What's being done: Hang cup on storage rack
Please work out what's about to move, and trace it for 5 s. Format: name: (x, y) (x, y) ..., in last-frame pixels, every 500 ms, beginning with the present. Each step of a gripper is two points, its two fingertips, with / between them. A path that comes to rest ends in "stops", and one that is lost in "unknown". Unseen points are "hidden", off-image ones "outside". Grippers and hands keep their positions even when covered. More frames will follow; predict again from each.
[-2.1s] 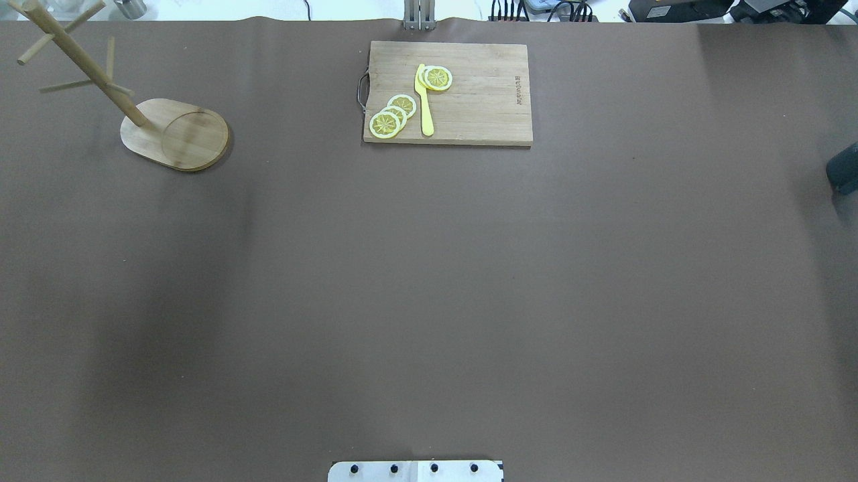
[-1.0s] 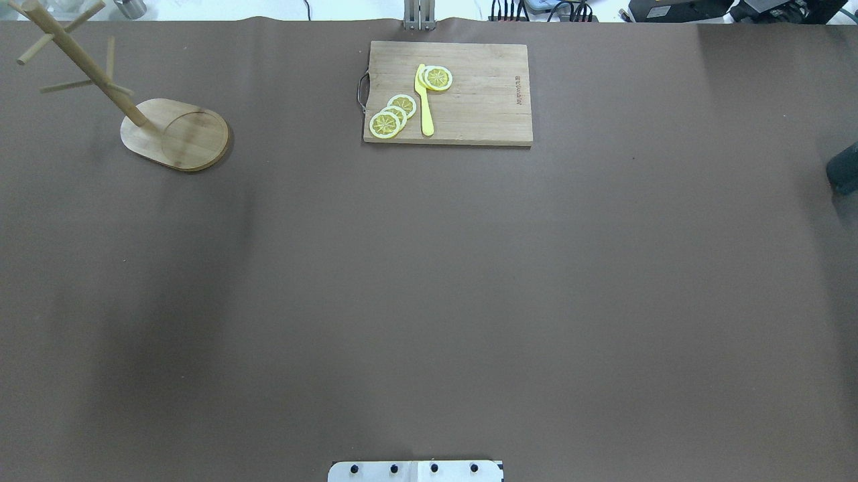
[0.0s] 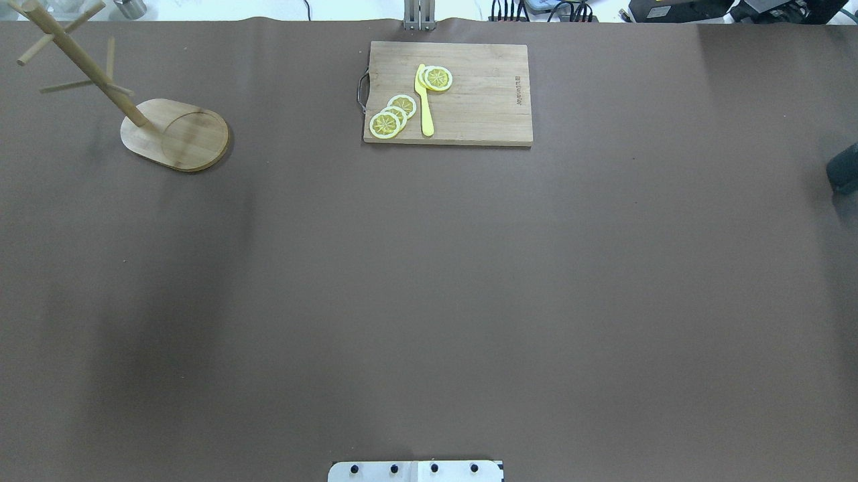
blue mug: (851, 167) (851, 167) (851, 167) (850, 166) (849, 165) (842, 155) (716, 178) (582, 203) (448, 228) (410, 240) (401, 277)
robot's right gripper: outside outside outside outside outside outside (755, 132)/(758, 132) (595, 183)/(597, 184) (463, 233)/(466, 234) (431, 256)/(440, 260) (417, 250)/(442, 260)

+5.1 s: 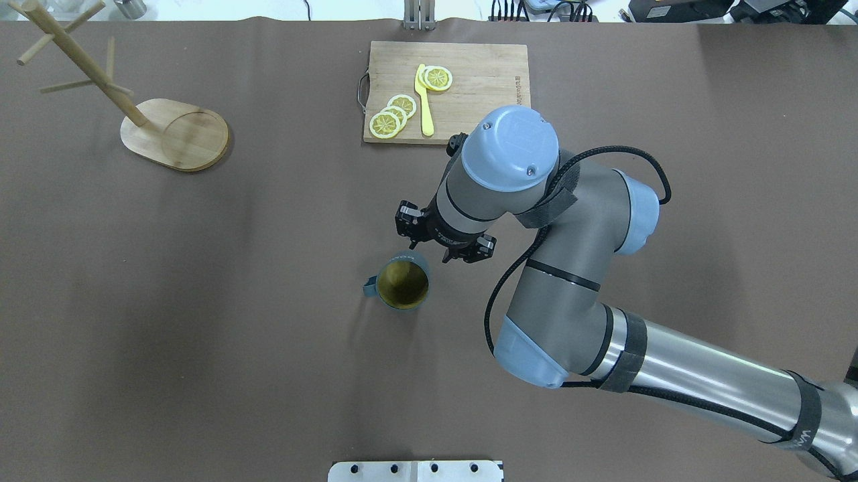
blue mug: (401, 283) (407, 253) (412, 256) (410, 259) (406, 260) (406, 260) (406, 260) (398, 250) (357, 212) (281, 146) (224, 95)
robot's left gripper: outside outside/(8, 158) (103, 178)/(133, 186) (246, 198)/(275, 219) (322, 242)/(348, 274) (353, 262)/(377, 298) (369, 266)/(390, 296) (383, 270)/(389, 278) (337, 249)/(343, 253) (266, 170)/(268, 165) (185, 77)/(180, 64)
robot's right gripper: (416, 246)/(444, 257) (469, 202)/(501, 217) (576, 181)/(611, 194) (689, 172)/(726, 181) (744, 171)/(797, 179) (752, 171)/(806, 178) (756, 172)/(809, 179) (763, 171)/(815, 177) (764, 168)/(816, 173) stops

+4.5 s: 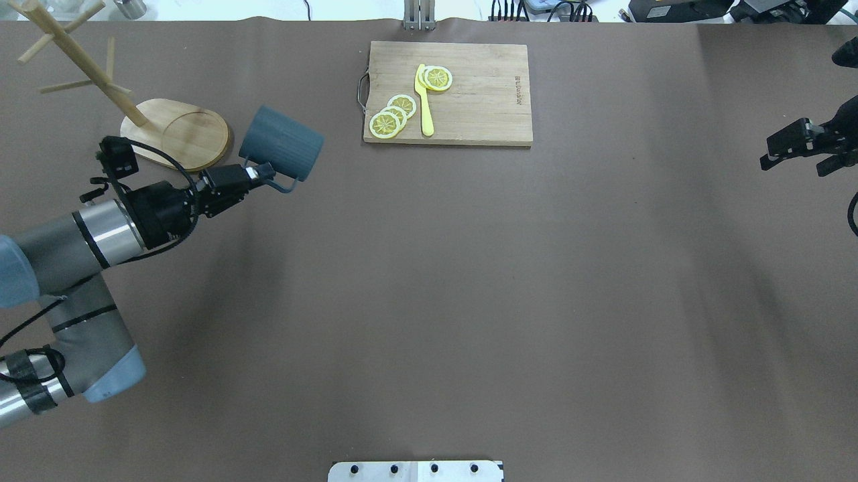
blue mug: (282, 146) (225, 95) (168, 44) (119, 4) (104, 8) (88, 12) (94, 23) stops
robot's left gripper: (267, 171)/(268, 166) (185, 77)/(180, 65) (129, 24)/(119, 9) outside (89, 12)/outside (76, 30)/(60, 14) (82, 57)/(28, 0) (43, 107)/outside outside outside outside
robot's right gripper: (764, 166)/(817, 171) (764, 163)/(817, 168) (762, 160)/(815, 165) (760, 159)/(813, 162) (759, 158)/(812, 161) (759, 156)/(811, 160) (758, 156)/(811, 160) (760, 158)/(813, 161) (767, 154)/(821, 156) (803, 145)/outside outside

